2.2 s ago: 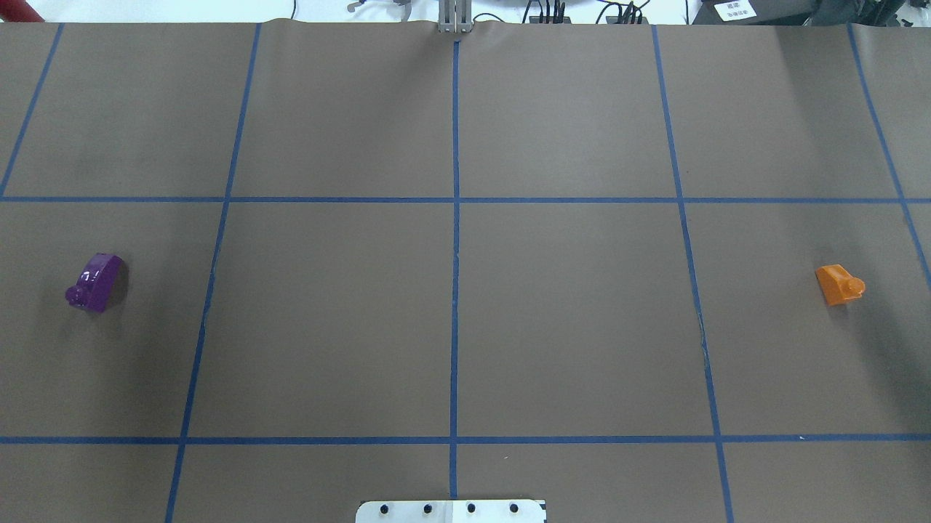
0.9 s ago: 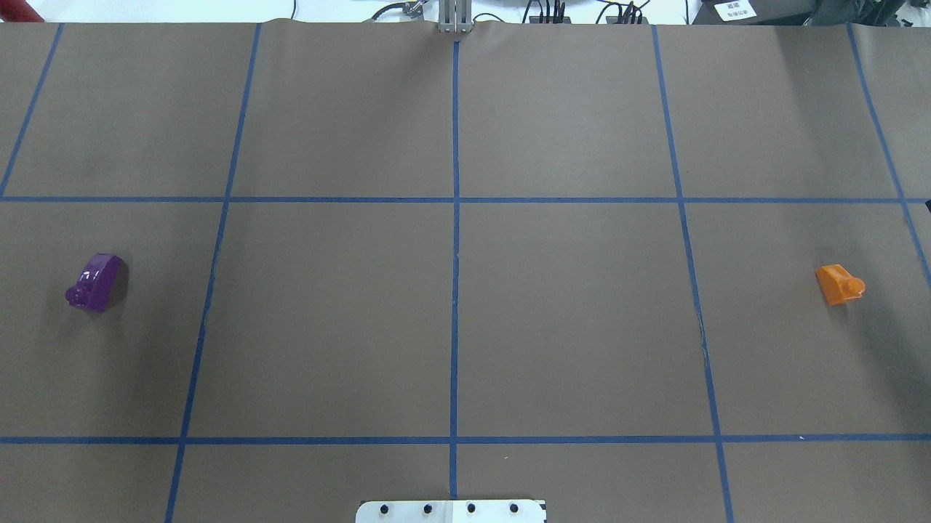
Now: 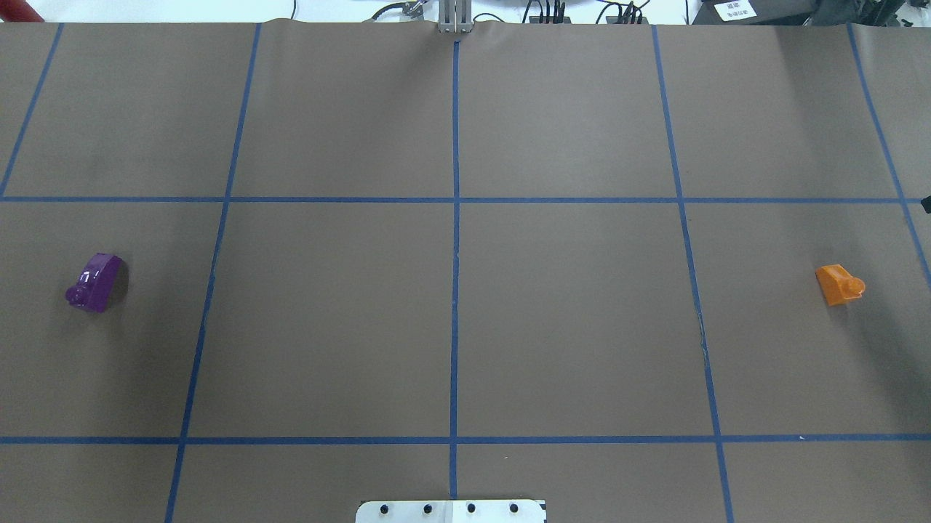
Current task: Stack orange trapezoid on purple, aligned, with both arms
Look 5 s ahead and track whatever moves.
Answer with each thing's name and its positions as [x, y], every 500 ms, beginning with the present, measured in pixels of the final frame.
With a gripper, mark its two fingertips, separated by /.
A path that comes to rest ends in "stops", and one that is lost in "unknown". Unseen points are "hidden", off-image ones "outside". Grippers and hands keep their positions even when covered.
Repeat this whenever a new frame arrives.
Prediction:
purple trapezoid block: [95, 282] [95, 282] [95, 282] [95, 282] [95, 282] [119, 270] [184, 257] [308, 258] [432, 259] [449, 268] [452, 277]
robot's left gripper: outside outside/[26, 209] [69, 244]/[120, 248] [67, 274]/[119, 279] [74, 288]/[121, 292] [94, 294]/[114, 296] [172, 258]/[192, 259] [320, 267]/[340, 267] [432, 266]/[452, 266] [441, 279]/[462, 279] [443, 287]/[463, 288]
robot's right gripper: [923, 211]/outside [921, 211]/outside [916, 214]/outside [911, 218]/outside [907, 221]/outside [903, 223]/outside [904, 225]/outside [895, 224]/outside [886, 226]/outside stops

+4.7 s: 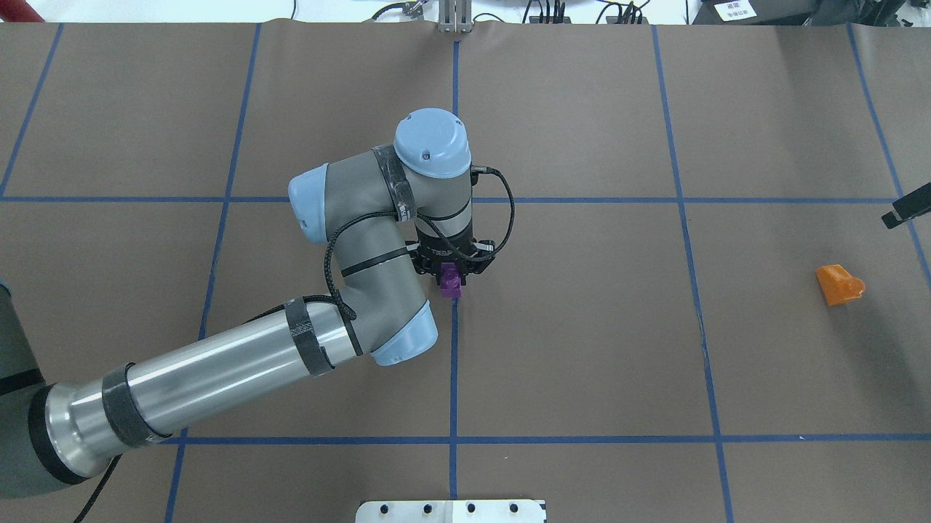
orange trapezoid block: [839, 285] [839, 285] [839, 285] [839, 285] [839, 285] [841, 285] [843, 286] [828, 271] [728, 237] [585, 243] [502, 264]
robot's left gripper: [442, 283]/[462, 283] [443, 291]/[463, 291] [443, 295]/[468, 296] [427, 260]/[481, 257] [423, 237]/[479, 233] [423, 235]/[479, 232] [423, 235]/[479, 231] [419, 227]/[475, 223] [353, 220]/[409, 220] [280, 204]/[334, 209] [260, 206]/[314, 212]
robot's right gripper: [885, 226]/[930, 214] [884, 228]/[930, 216] [884, 228]/[930, 217] [869, 235]/[916, 228] [825, 258]/[875, 255] [814, 279]/[863, 274] [822, 290]/[851, 287] [816, 282]/[834, 280] [696, 227]/[716, 228] [536, 251]/[557, 252] [476, 273]/[497, 274]

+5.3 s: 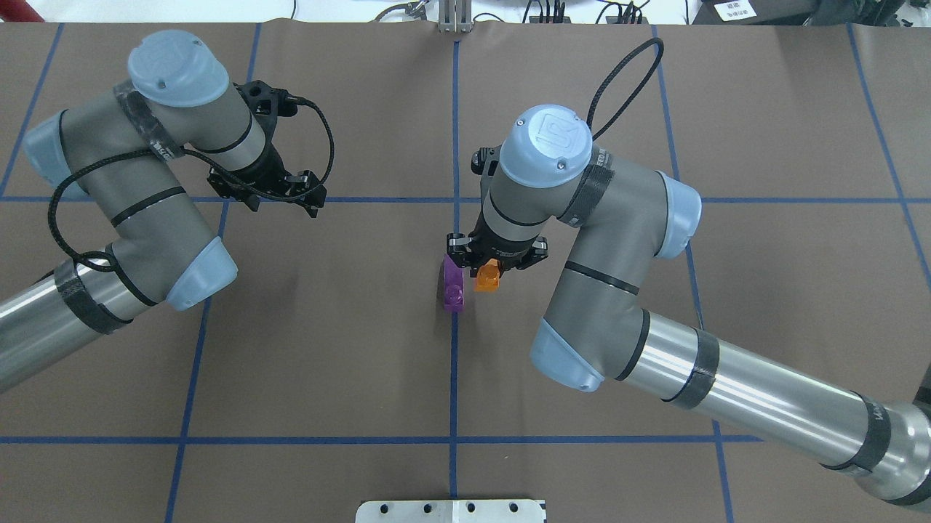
orange trapezoid block: [489, 270] [459, 278] [458, 282] stops
robot's left gripper: [259, 207]/[312, 213] [259, 207]/[313, 213] [260, 207]/[314, 213] [260, 207]/[314, 213] [260, 207]/[314, 213] [261, 206]/[315, 212] [261, 206]/[315, 212] [225, 193]/[278, 202] [98, 165]/[150, 180] outside outside
robot's right gripper: [459, 279]/[480, 279] [445, 283]/[466, 283] [445, 286]/[466, 287] [445, 289]/[466, 290] [446, 293]/[466, 293] [447, 295]/[467, 295] [425, 288]/[476, 287] [480, 242]/[536, 245] [670, 203]/[723, 201] [847, 205]/[901, 196] [917, 211]/outside

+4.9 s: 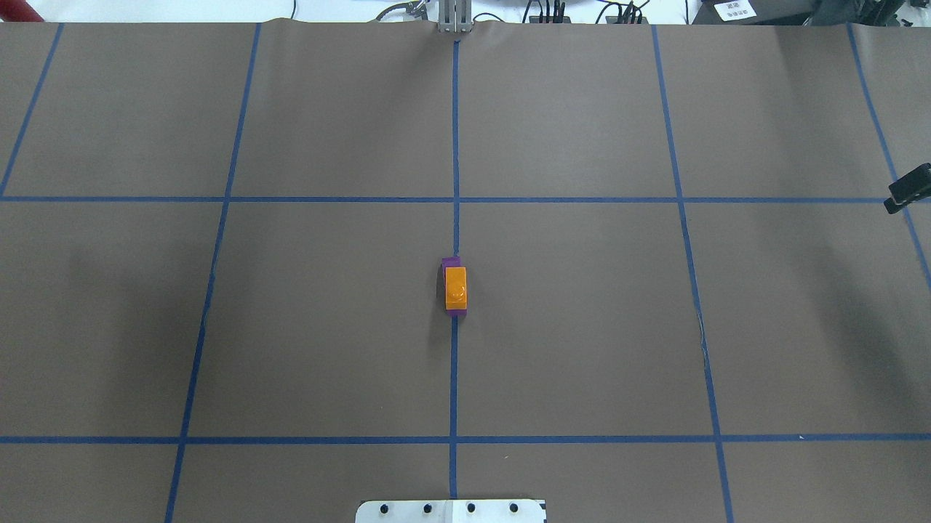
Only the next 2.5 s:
robot's right gripper: [904, 214]/outside outside stops

